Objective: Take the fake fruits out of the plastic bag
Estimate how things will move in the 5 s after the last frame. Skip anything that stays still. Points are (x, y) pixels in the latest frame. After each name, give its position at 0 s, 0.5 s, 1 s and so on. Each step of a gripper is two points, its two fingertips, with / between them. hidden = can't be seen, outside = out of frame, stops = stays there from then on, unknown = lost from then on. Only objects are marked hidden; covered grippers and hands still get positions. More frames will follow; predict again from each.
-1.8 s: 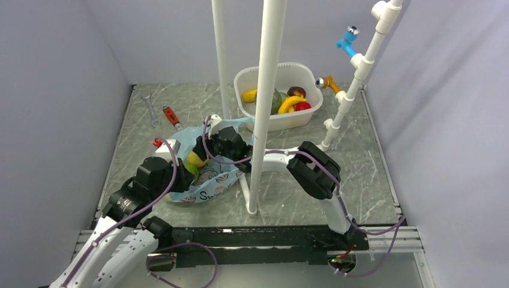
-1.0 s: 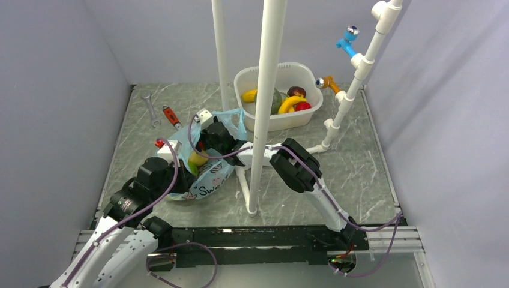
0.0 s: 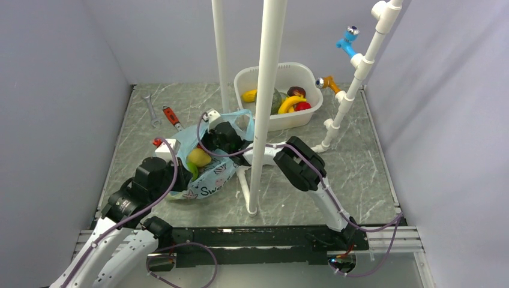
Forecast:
light blue plastic bag: (205, 158) (208, 161) (210, 162) (210, 162) (211, 161) (216, 160) (216, 160) (216, 160) (216, 160) (216, 160) (212, 164)
red fake apple: hidden (211, 145) (209, 149) (210, 161) (212, 158) (251, 116) hidden hidden hidden (293, 104) (293, 104)
robot's left gripper: (192, 174)/(192, 174) (192, 172)/(192, 172) (196, 172)/(196, 172) (193, 170)/(193, 170) (193, 170)/(193, 170) (193, 170)/(193, 170) (194, 171)/(194, 171) (194, 171)/(194, 171) (194, 171)/(194, 171) (198, 174)/(198, 174) (200, 189)/(200, 189)
robot's right gripper: (200, 140)/(209, 135) (206, 141)/(217, 135) (206, 147)/(215, 142) (207, 160)/(213, 154) (211, 156)/(215, 148) (249, 112)/(262, 107) (270, 90)/(286, 88) (275, 100)/(292, 94) (273, 100)/(296, 94) (264, 120)/(281, 111) (219, 165)/(227, 153)

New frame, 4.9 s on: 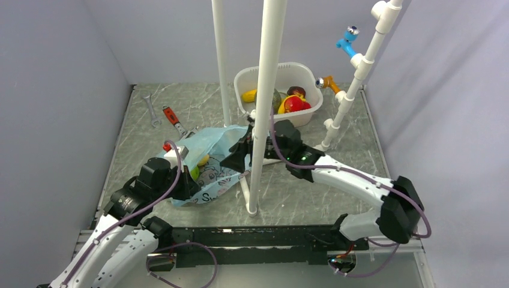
robot's left gripper: (200, 188)/(200, 188) (198, 196)/(198, 196) (194, 201)/(194, 201) (192, 199)/(192, 199) (195, 198)/(195, 198) (195, 198)/(195, 198) (194, 197)/(194, 197) (194, 196)/(194, 196) (197, 191)/(197, 191) (201, 178)/(201, 178) (199, 184)/(199, 184)
robot's right gripper: (221, 162)/(229, 149) (220, 179)/(222, 177) (220, 188)/(223, 184) (206, 169)/(217, 159) (201, 166)/(213, 155) (199, 160)/(203, 157) (202, 160)/(203, 160) (211, 163)/(211, 163) (210, 174)/(219, 165) (208, 190)/(215, 179) (203, 172)/(216, 156)

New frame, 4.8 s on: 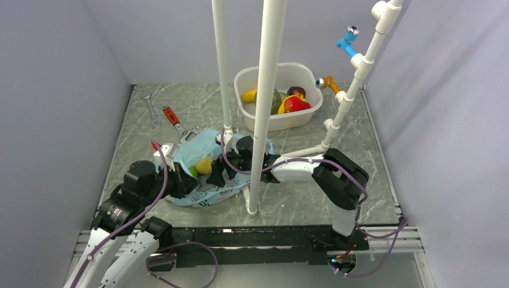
yellow fake lemon: (204, 165) (202, 164) (202, 164) (203, 164) (206, 159) (213, 146) (221, 133) (239, 107) (248, 95) stops
robot's right gripper: (206, 181)/(217, 166) (199, 163)/(212, 146) (200, 170)/(210, 155) (202, 166)/(209, 157) (205, 179)/(212, 168) (204, 180)/(209, 169) (218, 142)/(227, 133) (252, 97)/(267, 95) (243, 89)/(262, 85) (255, 111)/(276, 107) (251, 131)/(269, 126)

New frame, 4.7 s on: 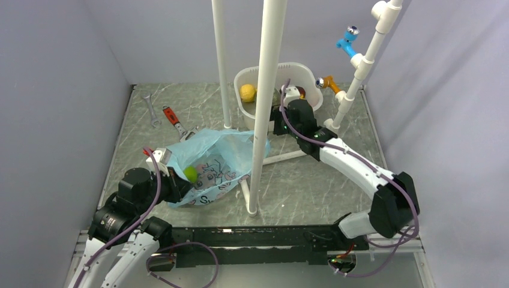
light blue plastic bag: (213, 166) (212, 166) (211, 166) (211, 166) (208, 167) (205, 168) (203, 167) (199, 165) stops
green fake apple: (189, 174) (189, 174) (189, 174) (189, 174) (189, 174) (190, 173) (192, 175) hidden hidden (187, 165) (207, 153)
robot's right gripper: (258, 123)/(279, 119) (230, 146)/(245, 137) (211, 162)/(221, 151) (230, 127)/(251, 114) (197, 167)/(204, 154) (193, 181)/(202, 166) (187, 174)/(199, 159) (178, 179)/(189, 163) (167, 177)/(175, 165) (180, 173)/(188, 164) (204, 166)/(213, 156)

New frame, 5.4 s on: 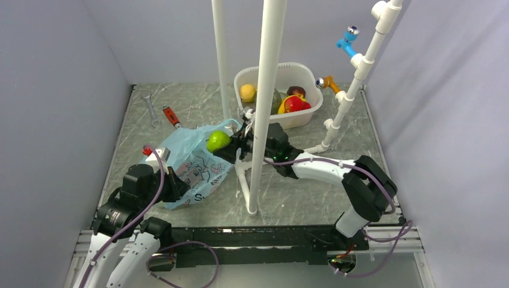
green fake apple: (219, 142) (242, 119) hidden (281, 81) stops
golden yellow fake fruit: hidden hidden hidden hidden hidden (165, 194) (181, 193) stops
robot's left gripper: (189, 186)/(189, 186) (188, 186)/(188, 186) (189, 185)/(189, 185) (189, 184)/(189, 184) (190, 182)/(190, 182) (202, 152)/(202, 152) (207, 150)/(207, 150) (202, 169)/(202, 169) (197, 169)/(199, 170) (152, 174)/(177, 169) (169, 186)/(171, 185)
robot's right gripper: (214, 152)/(222, 143) (238, 126)/(250, 118) (263, 101)/(280, 100) (268, 91)/(286, 88) (267, 101)/(288, 97) (256, 123)/(274, 118) (241, 130)/(248, 123) (209, 159)/(214, 150) (196, 169)/(201, 158) (190, 168)/(195, 157) (192, 171)/(196, 160)

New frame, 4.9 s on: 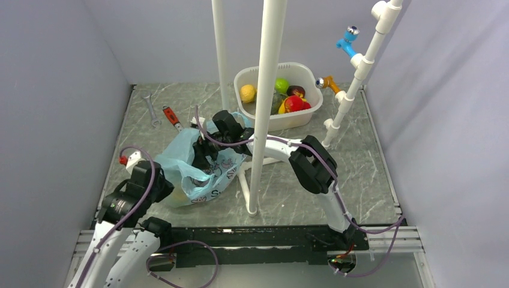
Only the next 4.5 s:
golden yellow fake fruit: (178, 194) (178, 192) (177, 187) (177, 185) (178, 183) (181, 183) (184, 178) (204, 152) (225, 147) (229, 159)
robot's left gripper: (169, 186)/(171, 184) (170, 192)/(171, 190) (177, 188)/(178, 187) (169, 184)/(171, 182) (164, 177)/(166, 175) (173, 180)/(174, 179) (172, 179)/(173, 178) (158, 173)/(164, 169) (156, 169)/(179, 160) (193, 168)/(211, 170)
robot's right gripper: (191, 170)/(196, 159) (192, 181)/(196, 168) (191, 188)/(193, 174) (194, 183)/(199, 168) (191, 173)/(196, 158) (184, 181)/(188, 166) (186, 178)/(189, 169) (206, 156)/(213, 146) (222, 152)/(231, 144) (227, 159)/(236, 153)

